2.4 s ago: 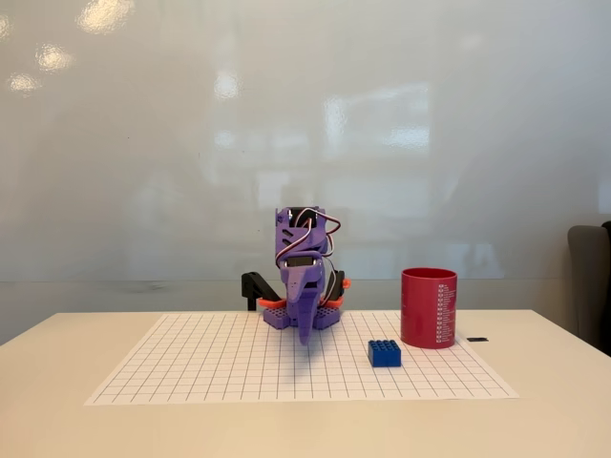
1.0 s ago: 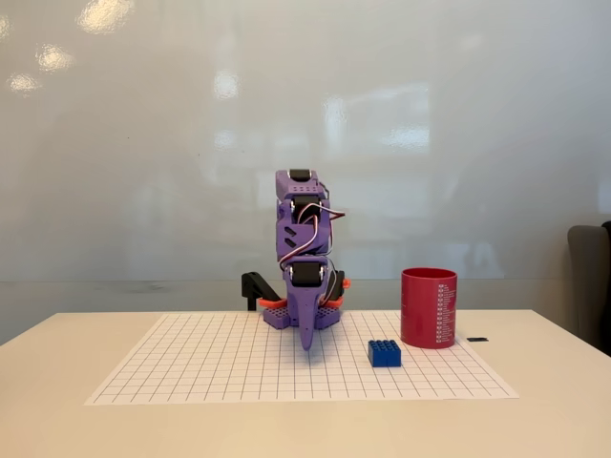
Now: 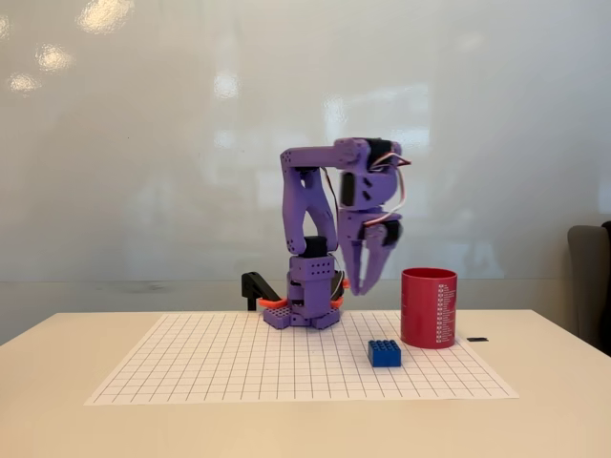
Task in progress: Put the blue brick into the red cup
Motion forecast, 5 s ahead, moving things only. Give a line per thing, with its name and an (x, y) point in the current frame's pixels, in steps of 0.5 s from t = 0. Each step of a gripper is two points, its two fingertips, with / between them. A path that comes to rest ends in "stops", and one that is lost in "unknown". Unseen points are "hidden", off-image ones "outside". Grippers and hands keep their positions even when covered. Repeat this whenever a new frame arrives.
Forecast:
gripper: (362, 296)/(362, 296) (400, 308)/(400, 308) (394, 330)/(394, 330) (383, 328)/(403, 335) (379, 331)/(450, 367) (374, 338)/(443, 374) (360, 343)/(428, 384) (365, 355)/(381, 364) (364, 351)/(394, 366) (379, 329)/(442, 347) (360, 345)/(403, 361)

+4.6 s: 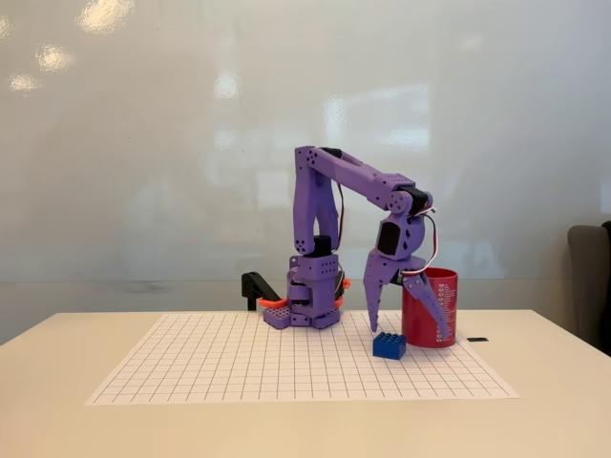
blue brick: (390, 345) (381, 344) (372, 343) (421, 281) (425, 238) (430, 241) hidden hidden hidden hidden hidden
gripper: (378, 329)/(441, 348) (360, 347)/(398, 361) (362, 349)/(381, 355) (412, 297)/(435, 294) (416, 250)/(437, 246) (420, 253)/(440, 250) (414, 260)/(453, 256) (414, 261)/(414, 261) (404, 286)/(404, 286) (304, 175)/(304, 175) (320, 268)/(320, 268)

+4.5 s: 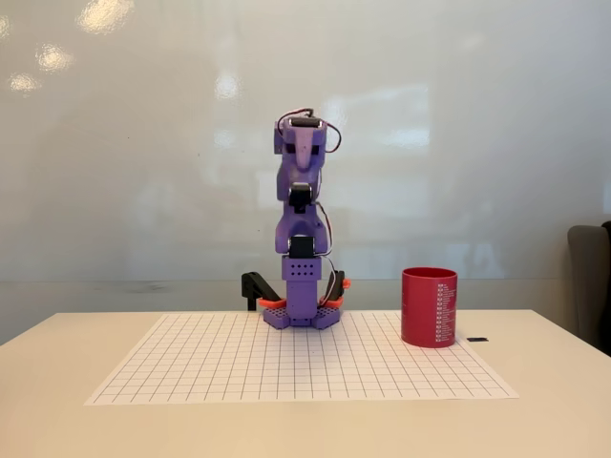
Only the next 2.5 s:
gripper: (304, 175)/(304, 175) (320, 268)/(320, 268) (323, 340)/(323, 340) stops

